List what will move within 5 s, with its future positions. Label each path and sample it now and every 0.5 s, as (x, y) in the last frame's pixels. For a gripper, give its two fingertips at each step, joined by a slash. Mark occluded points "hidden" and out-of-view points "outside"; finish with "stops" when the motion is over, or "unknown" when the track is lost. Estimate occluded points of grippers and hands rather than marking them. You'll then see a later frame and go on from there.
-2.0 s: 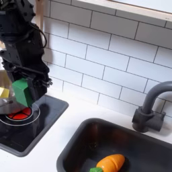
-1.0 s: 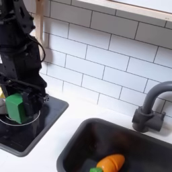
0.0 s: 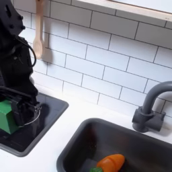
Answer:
green block: (7, 116) (21, 120) (27, 120) (25, 122) (22, 124) (20, 126) (20, 129) (20, 130) (20, 131) stops
gripper: (14, 112)/(26, 118) (26, 114)/(37, 120) (29, 116)/(39, 121) (27, 119)/(36, 124) (21, 121)/(31, 125) (18, 123)/(28, 128) (17, 125)/(28, 129) (17, 128)/(27, 133) (12, 127)/(31, 135) (13, 112)/(34, 120) (11, 89)/(32, 97)

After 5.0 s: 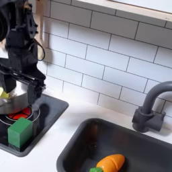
gripper: (11, 89)/(32, 97) (3, 80)/(23, 88) outside/(14, 84) outside/(4, 83) outside/(0, 83) outside/(3, 83) outside/(4, 84) outside/(5, 90) outside/(5, 92) outside/(6, 95) outside/(7, 94)

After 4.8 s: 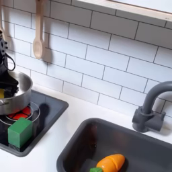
yellow block: (1, 94) (1, 93) (2, 92) (3, 90) (5, 89) stops
gripper: outside/(7, 95) outside/(5, 92) outside/(3, 91) outside/(4, 84) outside/(0, 76) outside/(1, 75) outside/(7, 80) outside/(11, 83) outside/(18, 84) outside/(18, 80) outside/(19, 81)

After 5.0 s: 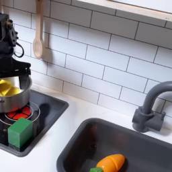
yellow block: (5, 89) (5, 89) (5, 90) (6, 91) (12, 90) (28, 87) (44, 85) (61, 87) (81, 109) (93, 135) (98, 161)
orange toy carrot: (109, 165) (109, 165) (109, 165) (109, 165) (109, 165) (109, 165) (109, 165) (109, 165) (109, 165) (109, 165) (129, 166)
gripper: outside/(19, 81) outside/(16, 85) outside/(16, 90) outside/(14, 93) outside/(14, 92) outside/(16, 73) (23, 67)/(40, 69) (61, 86)/(78, 89) (80, 110)/(96, 115) (89, 133)/(105, 141) (78, 144)/(96, 157)

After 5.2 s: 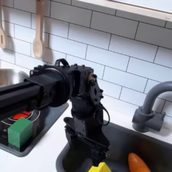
green block: (20, 132) (20, 132) (20, 132) (20, 132) (20, 132) (20, 132) (20, 134) (17, 128) (13, 104) (5, 86) (0, 77)
orange toy carrot: (140, 167) (147, 166) (143, 171) (139, 171) (135, 171) stops
gripper: (75, 143)/(93, 155) (49, 116)/(70, 126) (25, 104)/(47, 113) (12, 109)/(34, 118) (6, 121)/(28, 130) (12, 130)/(32, 138) (18, 132)/(30, 137) (17, 126)/(28, 130) (12, 95)/(23, 99) (2, 71)/(13, 75) outside/(9, 71)

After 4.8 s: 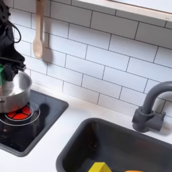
green block: (1, 75) (0, 79) (0, 83) (1, 89) (1, 91) (1, 91) (0, 92) hidden hidden hidden (1, 84)
steel pot: (10, 91) (10, 91) (10, 91) (10, 91) (10, 91) (10, 91) (9, 91) (6, 90) (3, 90) (4, 91) (5, 92)
gripper: outside/(10, 73) outside/(7, 72) outside/(7, 75) outside/(12, 76) outside/(8, 76) outside/(8, 80) outside/(7, 84) outside/(1, 92) outside/(0, 95) outside/(2, 98) outside/(10, 83)

